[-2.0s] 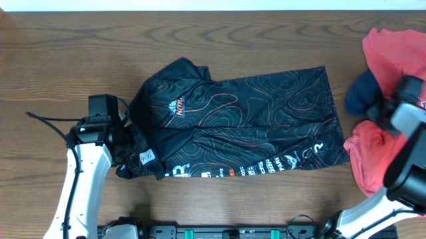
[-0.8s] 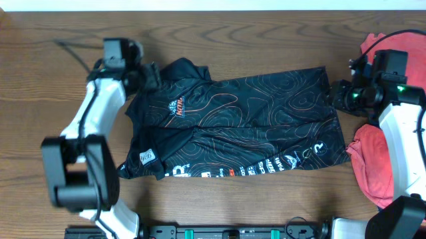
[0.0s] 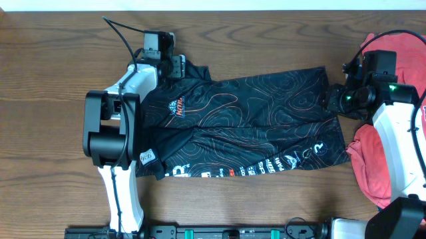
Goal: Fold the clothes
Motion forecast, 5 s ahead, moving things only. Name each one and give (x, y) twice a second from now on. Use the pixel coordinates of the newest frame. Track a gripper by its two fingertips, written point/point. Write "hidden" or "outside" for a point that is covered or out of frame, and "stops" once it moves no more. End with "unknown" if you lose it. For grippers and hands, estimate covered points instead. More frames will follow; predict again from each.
black printed jersey: (234, 125) (234, 125) (234, 125) (235, 127) (235, 131) (230, 149) stops
robot's left gripper: (165, 65)/(183, 65) (179, 72)/(179, 72) (169, 79)/(170, 79) (168, 85)/(169, 85) (160, 93)/(160, 93) (150, 128)/(151, 128) (139, 156)/(161, 152) (138, 154)/(163, 150) (142, 146)/(167, 141) stops
robot's right gripper: (321, 101)/(335, 105) (320, 87)/(339, 93) (317, 68)/(334, 74) (318, 68)/(319, 69) (328, 84)/(328, 84) (341, 124)/(341, 124) (342, 136)/(348, 137) (333, 137)/(355, 143) (321, 140)/(342, 144) (328, 138)/(328, 138) (337, 133)/(337, 133)

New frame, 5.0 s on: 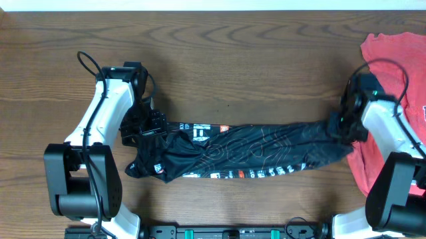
black printed jersey: (230, 150) (217, 151) (213, 151) (213, 151) (213, 151) (213, 151) (213, 151) (213, 151) (212, 152) (205, 157) (190, 156)
robot's left gripper: (141, 145)/(165, 140) (141, 144)/(166, 138) (141, 143)/(166, 138) (140, 144)/(166, 138) (140, 143)/(167, 137) (140, 143)/(167, 137) (140, 143)/(167, 137) (136, 148)/(166, 142) (147, 154)/(166, 149) (141, 152)/(141, 152) (150, 143)/(151, 142)
robot's right gripper: (338, 136)/(338, 136) (289, 135)/(289, 135) (261, 141)/(267, 140) (261, 140)/(273, 138) (268, 141)/(282, 139) (268, 153)/(268, 153) (239, 163)/(246, 159) (258, 143)/(271, 138) (264, 142)/(277, 138) (287, 135)/(300, 135) (299, 134)/(312, 134)

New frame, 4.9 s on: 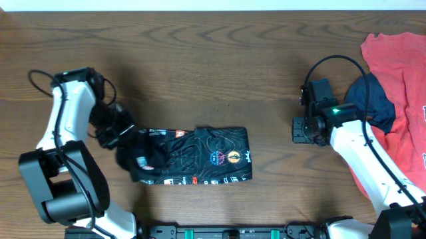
black printed jersey: (187, 156) (203, 156) (214, 157) (217, 157) (218, 156) (223, 156) (229, 157) (236, 158) (236, 158) (235, 162) (234, 169)
robot's left gripper: (139, 145)/(140, 145) (201, 139)/(201, 139) (218, 147)/(220, 146) (248, 151)/(255, 150) (174, 123)/(182, 119) (173, 146)/(185, 142) (176, 158)/(188, 154) (177, 158)/(190, 154) (188, 125)/(200, 122) (200, 143)/(210, 141) (195, 177)/(196, 177)
robot's right gripper: (298, 134)/(312, 134) (298, 136)/(311, 136) (298, 137)/(311, 137) (293, 136)/(306, 136) (241, 151)/(252, 144) (216, 168)/(226, 159) (248, 162)/(248, 162) (274, 162)/(279, 161) (248, 157)/(260, 154) (272, 173)/(278, 172) (270, 159)/(281, 159)

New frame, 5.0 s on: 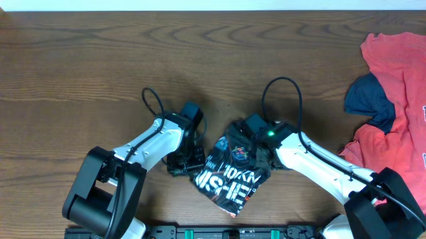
black printed jersey: (234, 169) (233, 167) (232, 166) (236, 175) (196, 126) (83, 121) (81, 122) stops
robot's left gripper: (195, 177)/(196, 177) (184, 144)/(203, 139) (206, 127)/(226, 127) (240, 152)/(241, 152) (177, 103)/(178, 103) (52, 114)/(56, 105) (51, 115)/(61, 89) (52, 97)/(74, 73) (139, 129)/(170, 124) (125, 149)/(161, 145) (101, 166)/(141, 166)
robot's right gripper: (270, 159)/(281, 159) (270, 134)/(284, 134) (286, 134)/(302, 135) (293, 133)/(311, 135) (294, 135)/(312, 137) (295, 135)/(313, 137) (294, 135)/(314, 137) (294, 134)/(314, 136) (274, 113)/(308, 117) (303, 116)/(340, 123) (316, 139)/(354, 147)

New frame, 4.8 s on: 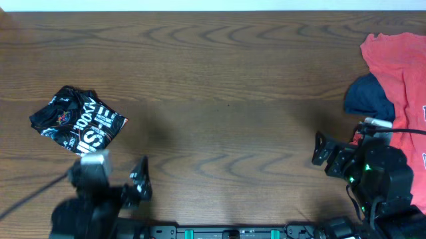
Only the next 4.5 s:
robot's left gripper: (107, 158)/(146, 156) (100, 168)/(141, 168) (100, 168)/(141, 168) (100, 168)/(141, 168) (100, 168)/(141, 168) (100, 168)/(141, 168) (100, 168)/(141, 168) (98, 173)/(136, 166) (104, 145)/(138, 137) (107, 138)/(140, 131)
robot's right gripper: (318, 133)/(357, 141) (315, 143)/(354, 151) (315, 134)/(355, 138) (310, 133)/(349, 129) (304, 135)/(340, 132) stops

